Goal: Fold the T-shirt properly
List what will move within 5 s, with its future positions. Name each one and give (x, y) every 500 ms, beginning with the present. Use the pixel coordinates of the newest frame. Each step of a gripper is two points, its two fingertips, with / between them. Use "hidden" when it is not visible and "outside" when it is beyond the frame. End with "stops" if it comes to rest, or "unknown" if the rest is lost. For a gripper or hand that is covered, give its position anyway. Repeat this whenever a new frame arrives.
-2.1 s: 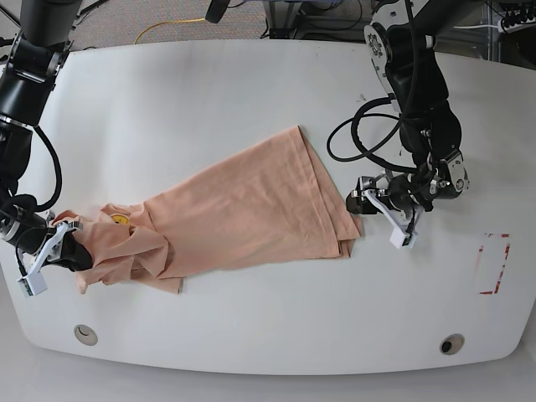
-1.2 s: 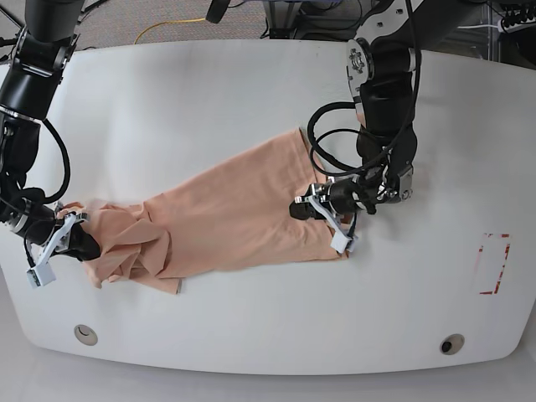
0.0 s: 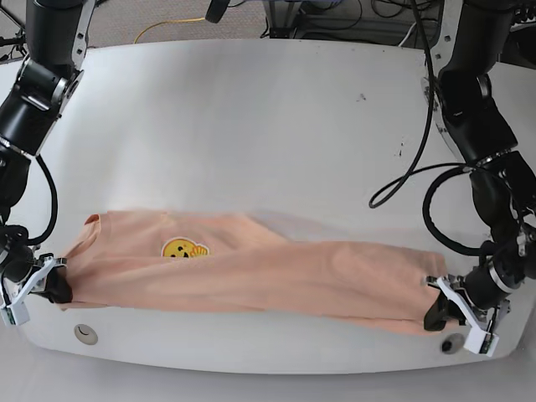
peach T-shirt: (243, 272) (264, 342) (255, 310) (273, 244) (290, 178) (300, 136) (302, 129) (306, 126) stops
robot's left gripper: (430, 335)/(429, 335) (496, 388)/(496, 388) (494, 364)/(494, 364) (460, 251)/(460, 251) (470, 154)/(470, 154) (468, 137)/(468, 137) (467, 130)/(467, 130) (476, 127)/(476, 127) stops
robot's right gripper: (66, 303)/(65, 303) (37, 372)/(36, 373) (31, 329)/(30, 329) (73, 212)/(72, 212) (99, 134)/(98, 134) (128, 92)/(102, 93) (141, 115)/(112, 125) (171, 151)/(140, 162) (199, 152)/(170, 164) (195, 148)/(167, 157) (202, 134)/(184, 142)

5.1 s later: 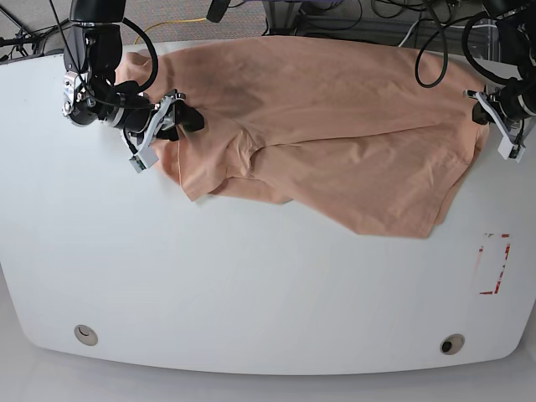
peach T-shirt: (308, 125) (308, 125) (281, 146) (286, 184) (301, 219) (303, 211) (311, 210) stops
robot's left gripper: (477, 127)/(476, 127) (478, 136)/(477, 136) (477, 180)/(477, 180) (481, 246)/(480, 246) (480, 331)/(480, 331) (470, 261)/(470, 261) (487, 213)/(487, 213) (482, 198)/(482, 198) stops
robot's right gripper: (201, 132)/(185, 140) (169, 157)/(169, 157) (133, 196)/(133, 196) (102, 269)/(102, 269) (70, 356)/(70, 356) (113, 267)/(97, 272) (153, 226)/(121, 224) (181, 219)/(156, 213) (211, 221)/(189, 213) (214, 227)/(202, 220) (194, 213)/(194, 213)

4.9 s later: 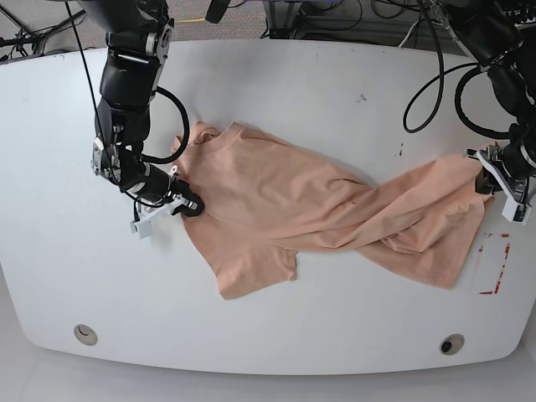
peach T-shirt: (314, 209) (301, 203) (247, 229) (239, 314) (239, 320) (245, 245) (270, 186) (280, 162) (285, 153) stops
robot's left gripper: (480, 198)/(480, 197) (470, 220)/(469, 220) (429, 278)/(428, 278) (461, 364)/(461, 364) (482, 375)/(482, 375) (439, 263)/(438, 263) (446, 169)/(446, 169) (458, 136)/(458, 136) (468, 125)/(449, 120) (471, 159)/(450, 154) (458, 164)/(439, 162)
robot's right gripper: (196, 216)/(196, 215) (158, 225)/(158, 225) (93, 297)/(93, 297) (48, 392)/(47, 392) outside (63, 275)/(63, 276) (108, 170)/(108, 170) (118, 113)/(118, 113) (123, 108)/(117, 108) (133, 113)/(106, 115) (133, 117)/(106, 119)

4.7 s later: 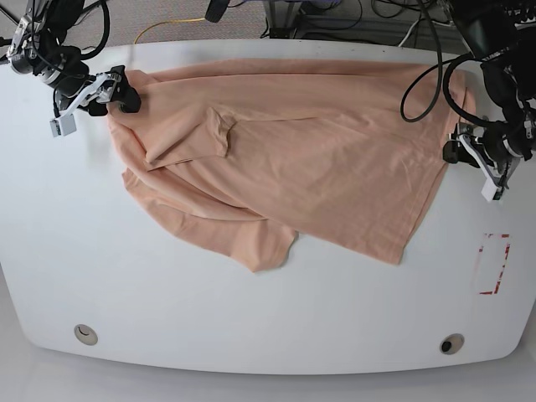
peach T-shirt: (286, 153) (286, 153) (286, 153) (286, 153) (286, 153) (286, 153) (286, 153) (286, 153) (286, 157) (283, 165) (287, 200)
robot's left gripper: (468, 171)/(447, 167) (442, 163)/(423, 161) (421, 160)/(419, 160) (426, 174)/(418, 172) (412, 172)/(404, 169) (412, 165)/(411, 165) (412, 166)/(411, 166) (412, 171)/(411, 170) (413, 175)/(412, 174) (419, 232)/(418, 231) (430, 302)/(429, 301)
robot's right gripper: (133, 114)/(106, 116) (134, 117)/(106, 119) (136, 117)/(109, 119) (136, 117)/(109, 119) (136, 121)/(109, 123) (134, 124)/(108, 124) (125, 121)/(100, 119) (133, 103)/(105, 102) (118, 107)/(118, 107) (87, 147)/(86, 147) (62, 216)/(61, 216)

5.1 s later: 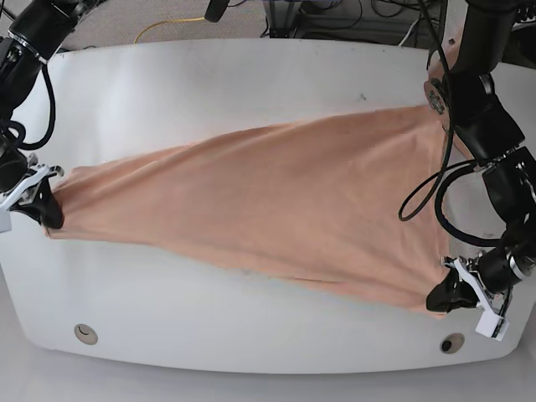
peach T-shirt: (289, 208) (281, 251) (272, 286) (263, 320) (255, 335) (251, 272) (250, 225) (250, 203) (250, 193) (246, 197) (243, 200)
robot's left gripper: (433, 314)/(432, 314) (465, 363)/(464, 363) outside outside outside (471, 337)/(470, 337) (444, 240)/(443, 239) (461, 171)/(460, 170) (439, 177)/(438, 176) (442, 179)/(442, 179) (426, 182)/(425, 182)
robot's right gripper: (56, 228)/(55, 229) (44, 312)/(43, 312) (42, 398)/(41, 398) outside outside (55, 306)/(55, 306) (86, 207)/(86, 208) (93, 138)/(92, 138) (100, 125)/(99, 125) (94, 136)/(94, 136) (82, 152)/(82, 152)

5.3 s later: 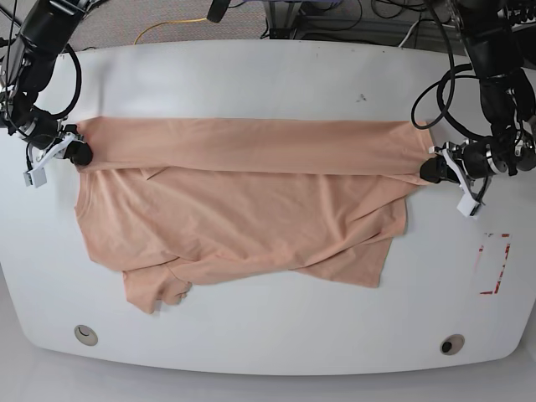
peach T-shirt: (241, 202) (239, 204) (239, 204) (239, 204) (239, 204) (239, 204) (239, 204) (240, 203) (251, 187) (274, 153) (285, 137)
robot's left gripper: (425, 186)/(424, 186) (420, 203)/(419, 203) (426, 215)/(407, 208) (429, 206)/(409, 198) (420, 189)/(399, 177) (425, 176)/(404, 166) (420, 172)/(400, 163) (395, 167)/(393, 167) (418, 153)/(416, 152) (458, 115)/(457, 114) (467, 103)/(466, 102)
robot's right gripper: (87, 168)/(86, 168) (82, 181)/(82, 181) (94, 183)/(60, 176) (71, 158)/(38, 149) (97, 150)/(63, 144) (105, 155)/(76, 150) (108, 156)/(74, 150) (95, 150)/(89, 149) (108, 123)/(107, 123) (129, 80)/(127, 80) (135, 71)/(125, 71)

